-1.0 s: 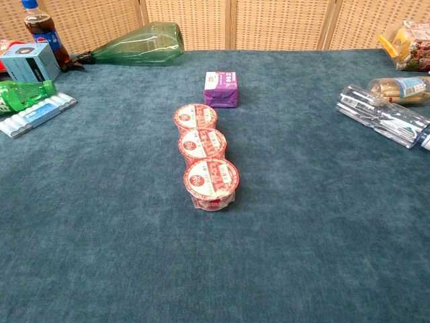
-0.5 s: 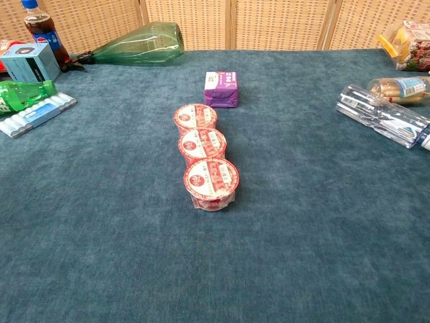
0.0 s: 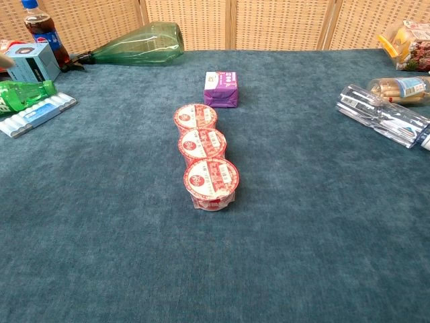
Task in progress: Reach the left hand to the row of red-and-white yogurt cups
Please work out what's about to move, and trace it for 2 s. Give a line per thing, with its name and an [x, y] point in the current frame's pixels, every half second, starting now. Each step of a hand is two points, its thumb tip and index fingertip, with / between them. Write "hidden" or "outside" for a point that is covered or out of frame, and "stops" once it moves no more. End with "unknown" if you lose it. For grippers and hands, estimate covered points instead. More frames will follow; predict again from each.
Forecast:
row of red-and-white yogurt cups: [205, 156] [205, 156] [205, 156] [205, 156] [215, 154]
left robot hand: [0, 153]/[13, 64] [43, 158]/[110, 75] [126, 158]/[191, 87] [171, 167]/[234, 107] [196, 178]/[239, 143]

